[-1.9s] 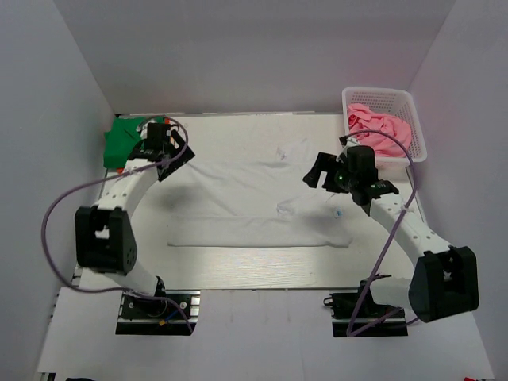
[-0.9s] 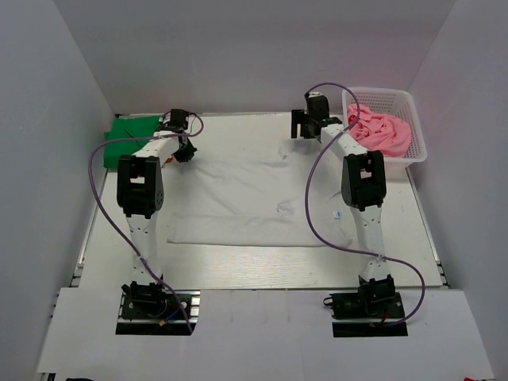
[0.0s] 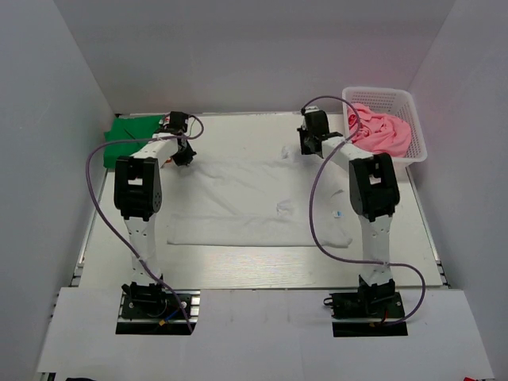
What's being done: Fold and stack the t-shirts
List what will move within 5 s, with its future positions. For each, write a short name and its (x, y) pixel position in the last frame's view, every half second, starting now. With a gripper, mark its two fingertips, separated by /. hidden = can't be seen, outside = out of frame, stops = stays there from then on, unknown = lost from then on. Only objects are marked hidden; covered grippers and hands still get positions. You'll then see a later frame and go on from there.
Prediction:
white t-shirt: (260, 202) (260, 209) (260, 216) (259, 217) (259, 217) (255, 211) (254, 197) (265, 200) (263, 209) (264, 202) (265, 187)
robot's left gripper: (187, 163)/(187, 163) (180, 173)/(180, 173) (178, 190)/(178, 190) (160, 230)/(180, 213) (167, 205)/(187, 188) (184, 217)/(204, 202) (230, 232)/(253, 220) (242, 259)/(268, 252) (225, 261)/(253, 259) (216, 212)/(243, 205) (218, 214)/(243, 208)
robot's right gripper: (306, 147)/(306, 147) (317, 159)/(317, 159) (322, 179)/(322, 179) (309, 222)/(331, 221) (301, 217)/(321, 218) (294, 202)/(315, 206) (262, 155)/(280, 155) (269, 150)/(289, 149) (265, 149)/(285, 144) (264, 198)/(285, 194) (261, 173)/(282, 170)

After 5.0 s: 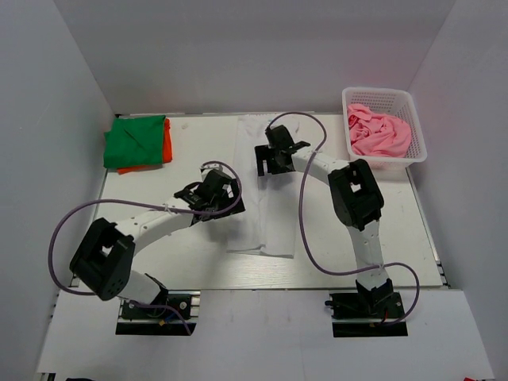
white t-shirt: (265, 187) (265, 189) (265, 189) (265, 190) (264, 193) (263, 193) (260, 195) (260, 179) (260, 172) (260, 169) (260, 167)
robot's left gripper: (217, 213)/(242, 207) (219, 238)/(243, 234) (225, 244)/(242, 241) (231, 248)/(234, 248) (224, 252)/(234, 250) (227, 257)/(228, 257) (234, 253)/(234, 253) (239, 199)/(239, 199) (234, 169)/(234, 169) (233, 164)/(233, 164) (232, 161)/(234, 160)
robot's right gripper: (261, 173)/(282, 170) (266, 193)/(285, 188) (279, 251)/(297, 250) (282, 261)/(288, 261) (288, 258)/(288, 258) (287, 259)/(287, 259) (283, 244)/(283, 244) (279, 198)/(279, 198) (281, 172)/(281, 172) (283, 165)/(283, 165) (283, 163)/(285, 163)

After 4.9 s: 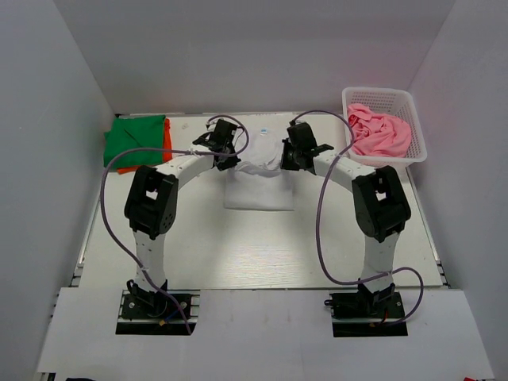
white t-shirt: (260, 167) (260, 165) (260, 165) (260, 165) (260, 165) (260, 165) (260, 165) (260, 164) (260, 165) (258, 178) (257, 199)
robot's left gripper: (232, 164)/(232, 164) (215, 156)/(238, 147) (225, 177)/(248, 171) (241, 157)/(263, 154) (223, 164)/(246, 161) (213, 200)/(235, 196) (221, 201)/(231, 199) (227, 200)/(228, 199) (227, 199)/(228, 199) (225, 211)/(226, 210) (225, 215)/(226, 215)
robot's right gripper: (283, 164)/(283, 164) (276, 154)/(297, 159) (273, 184)/(292, 186) (271, 186)/(290, 186) (277, 187)/(297, 188) (276, 200)/(295, 203) (279, 206)/(290, 208) (283, 203)/(289, 205) (285, 200)/(293, 201) (287, 205)/(287, 205) (297, 213)/(297, 213)

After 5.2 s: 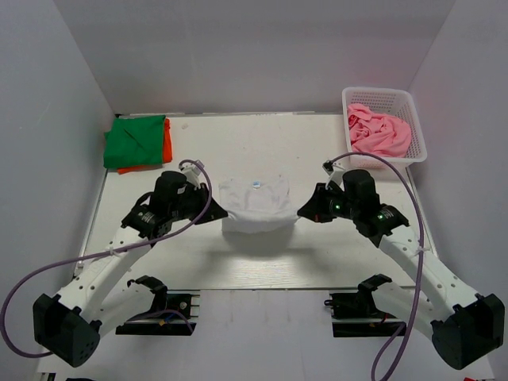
white t-shirt: (257, 206) (259, 201) (259, 193) (258, 192) (257, 191) (257, 190) (248, 181) (204, 159) (172, 142) (151, 127) (142, 126)
robot's left gripper: (226, 213)/(227, 213) (226, 186)/(226, 186) (221, 170)/(222, 170) (206, 174)/(228, 164) (208, 191)/(231, 182) (222, 194)/(238, 189) (226, 176)/(226, 176) (183, 138)/(183, 138) (145, 119)/(146, 119) (134, 101)/(134, 101) (126, 103)/(126, 103)
robot's right gripper: (299, 211)/(299, 211) (298, 182)/(298, 182) (292, 164)/(292, 164) (280, 159)/(289, 161) (286, 168)/(305, 171) (299, 185)/(319, 187) (306, 187)/(328, 189) (309, 189)/(331, 191) (304, 184)/(326, 187) stops

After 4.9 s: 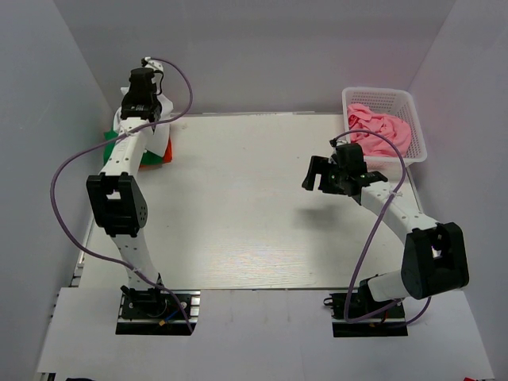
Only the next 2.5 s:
white t-shirt: (143, 125) (140, 132) (137, 136) (135, 137) stops
robot's left gripper: (128, 101)/(128, 102) (122, 119)/(122, 119) (108, 128)/(109, 128) (92, 131)/(116, 132) (114, 127)/(140, 120) (186, 170)/(207, 164)
robot's right gripper: (304, 184)/(326, 187) (302, 179)/(324, 182) (301, 177)/(323, 180) (301, 179)/(323, 182) (304, 187)/(326, 188) (311, 206)/(332, 207)

